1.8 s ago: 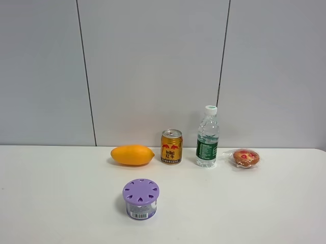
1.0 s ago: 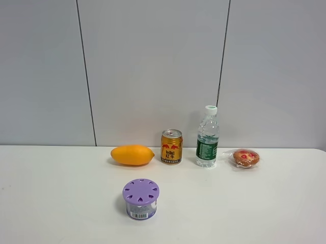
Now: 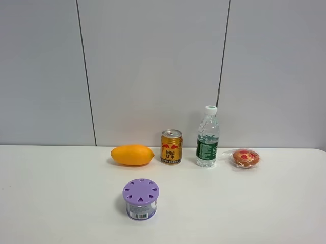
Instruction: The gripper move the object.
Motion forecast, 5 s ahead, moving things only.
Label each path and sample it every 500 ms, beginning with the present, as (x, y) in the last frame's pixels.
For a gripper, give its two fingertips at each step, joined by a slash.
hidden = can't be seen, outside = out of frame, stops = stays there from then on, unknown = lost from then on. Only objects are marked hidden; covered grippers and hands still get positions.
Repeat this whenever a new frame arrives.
clear water bottle with green label: (208, 137) (208, 137) (208, 137) (208, 137) (208, 137) (208, 137) (208, 137) (208, 137) (208, 137) (208, 137) (209, 129)
black robot gripper: outside outside (246, 118)/(266, 117) (230, 123)/(251, 121) (213, 129)/(235, 126) (200, 133)/(224, 129) (194, 132)/(221, 130) (190, 132)/(218, 130) (192, 133)/(220, 131) (196, 133)/(218, 132) (199, 123)/(219, 122)

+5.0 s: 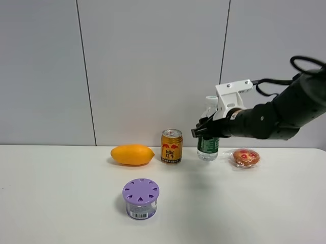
clear water bottle with green label: (209, 129) (188, 80) (112, 105) (65, 133) (61, 155) (63, 164) (64, 166) (64, 167) stops
black robot gripper: (199, 123)/(219, 122) (178, 65)/(200, 64) (92, 89)/(120, 87) (40, 120)/(70, 116) (37, 146)/(68, 141) (39, 157)/(71, 151) (37, 155)/(71, 148) (28, 134)/(65, 128) (20, 114)/(60, 107) outside outside

